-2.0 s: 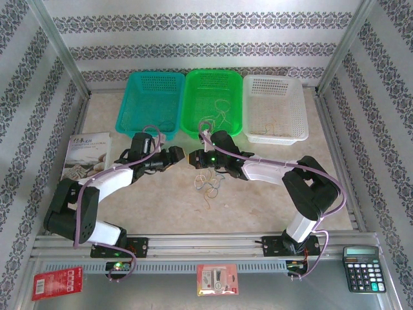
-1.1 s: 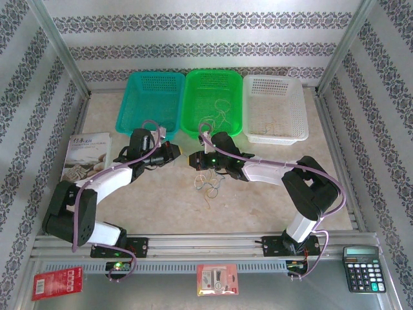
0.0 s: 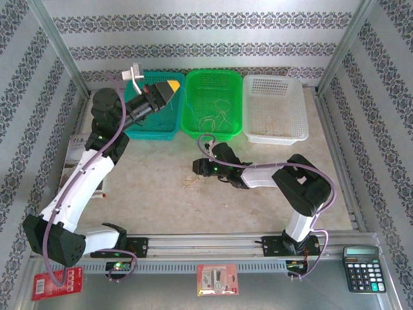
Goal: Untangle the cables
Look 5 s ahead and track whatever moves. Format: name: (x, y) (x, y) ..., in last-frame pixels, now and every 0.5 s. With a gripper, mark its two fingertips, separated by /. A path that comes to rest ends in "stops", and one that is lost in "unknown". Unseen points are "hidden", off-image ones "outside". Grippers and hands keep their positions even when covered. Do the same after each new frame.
blue cable: (192, 113) (177, 86) (159, 73) (152, 85) (146, 95) (148, 112) stops
yellow cable: (201, 183) (206, 183) (208, 184) stops
robot's left gripper: (178, 84)/(178, 84) (160, 50)/(160, 50) (138, 26)/(138, 26) (125, 30)/(125, 30) (137, 59)/(137, 58) (138, 86)/(149, 75) (137, 100)/(150, 90) (140, 126)/(152, 115) stops
robot's right gripper: (193, 165)/(200, 165) (198, 169)/(205, 169) (199, 170)/(207, 170) (199, 170)/(207, 170) (201, 163)/(209, 164) (204, 158)/(212, 159) (197, 162)/(206, 161) (188, 170)/(196, 168) (188, 175)/(194, 173) stops

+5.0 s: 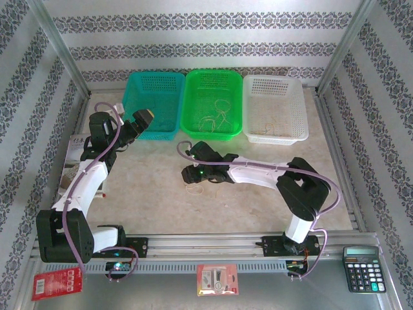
white cable: (194, 183) (194, 178) (193, 173) (192, 168) (192, 164) (192, 161) (188, 135) (190, 124) (189, 119) (184, 115) (189, 92)
yellow cable: (194, 178) (193, 177) (193, 176) (193, 175) (193, 175) (193, 175) (195, 172) (197, 164) (196, 162) (193, 172) (203, 178)
yellow cable: (210, 184) (207, 184) (204, 184) (201, 183) (202, 183) (203, 182) (204, 172) (202, 167) (196, 167) (190, 176) (199, 180)
robot's left gripper: (142, 126)/(153, 115) (142, 127)/(153, 115) (151, 141)/(161, 131) (169, 156)/(181, 152) (178, 159)/(190, 160) (187, 162)/(195, 163) (189, 166)/(194, 166) (191, 166)/(193, 166) (186, 163)/(196, 164) (190, 155)/(198, 155) (192, 167)/(194, 167)
robot's right gripper: (185, 176)/(194, 173) (188, 173)/(188, 172) (188, 159)/(188, 159) (191, 150)/(192, 150) (191, 148)/(191, 148) (189, 142)/(189, 142) (189, 113)/(189, 113) (193, 88)/(194, 88) (193, 85)/(193, 85) (186, 90)/(186, 90) (201, 57)/(201, 57)

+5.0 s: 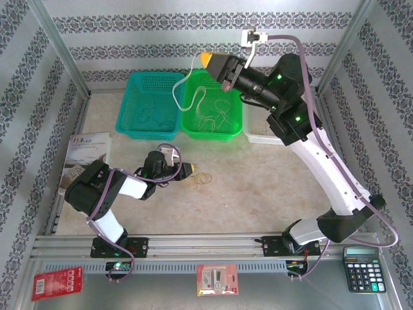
white cable: (189, 92) (201, 94) (212, 81) (210, 101) (209, 122) stops
yellow cable: (203, 178) (203, 178) (203, 178) (203, 178) (203, 178) (203, 178) (203, 178) (203, 178) (202, 179) (200, 181) (197, 167)
robot's left gripper: (191, 168)/(194, 167) (189, 157)/(197, 156) (183, 139)/(195, 138) (175, 124)/(190, 121) (171, 134)/(187, 127) (168, 145)/(185, 138) (158, 158)/(174, 148) (148, 156)/(162, 142) (153, 150)/(167, 137) (156, 147)/(169, 135) (173, 158)/(185, 149)
robot's right gripper: (202, 57)/(202, 56) (210, 37)/(210, 37) (211, 44)/(211, 44) (209, 77)/(210, 77) (209, 90)/(217, 95) (206, 104)/(214, 108) (191, 158)/(201, 158) (186, 178)/(194, 175) (187, 179)/(194, 176) (191, 178)/(192, 178) (200, 156)/(200, 156)

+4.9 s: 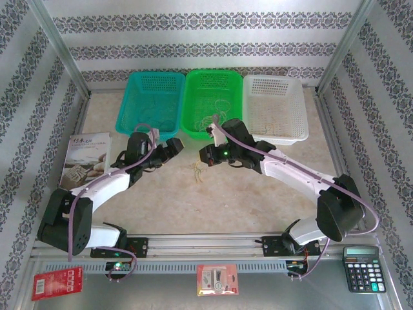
yellow cable: (196, 167) (199, 165) (197, 163) (192, 154) (188, 146) (200, 133) (245, 114) (267, 98) (262, 103) (261, 119) (259, 129)
robot's left gripper: (171, 154)/(183, 145) (183, 158)/(194, 156) (186, 161)/(197, 163) (195, 156)/(201, 158) (199, 152)/(201, 153) (199, 155)/(199, 155) (199, 154)/(201, 154) (195, 147)/(202, 148) (184, 145)/(197, 147) (184, 145)/(198, 147) (180, 148)/(195, 149)
robot's right gripper: (198, 156)/(199, 156) (200, 153)/(200, 153) (198, 152)/(198, 152) (192, 145)/(193, 145) (192, 135)/(192, 135) (211, 119)/(211, 119) (248, 103)/(248, 103) (274, 85)/(274, 85) (277, 83)/(277, 83) (268, 97)/(274, 103) (248, 105)/(255, 110)

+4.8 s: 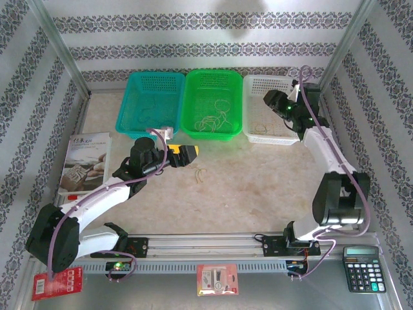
robot's left gripper: (182, 147)/(197, 149) (171, 152)/(188, 150) (163, 158)/(181, 154) (159, 160)/(178, 154) (159, 160)/(178, 154) (159, 160)/(178, 155) (160, 161)/(178, 156) (155, 161)/(174, 155) (135, 161)/(153, 151) (137, 163)/(155, 154) (138, 163)/(156, 154)
robot's right gripper: (266, 96)/(272, 102) (218, 142)/(226, 143) (198, 180)/(206, 179) (195, 180)/(201, 180) (197, 182)/(200, 182) (197, 175)/(197, 175) (198, 169)/(203, 168) (188, 170)/(195, 169) (186, 174)/(193, 171) (189, 177)/(196, 173) (192, 175)/(192, 175)

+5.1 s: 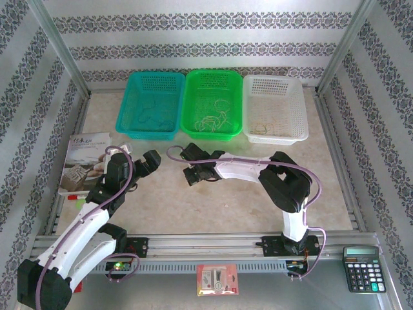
yellow cable: hidden (199, 163) (201, 153) (202, 147) (200, 150) (197, 152) (196, 146) (197, 148) (198, 150) (197, 149) (196, 148)
robot's left gripper: (138, 163)/(156, 154) (145, 162)/(162, 154) (171, 163)/(185, 160) (187, 159)/(200, 161) (186, 151)/(201, 160) (191, 150)/(205, 160) (201, 155)/(201, 155) (201, 153)/(202, 153) (200, 150)/(202, 152) (200, 149)/(200, 149) (198, 146)/(198, 146)
robot's right gripper: (192, 175)/(192, 175) (190, 163)/(190, 163) (200, 143)/(200, 143) (198, 138)/(199, 138) (196, 140)/(196, 140) (192, 145)/(192, 145) (195, 136)/(195, 136) (210, 116)/(211, 116) (237, 100)/(237, 100) (236, 114)/(236, 114) (212, 152)/(219, 152)

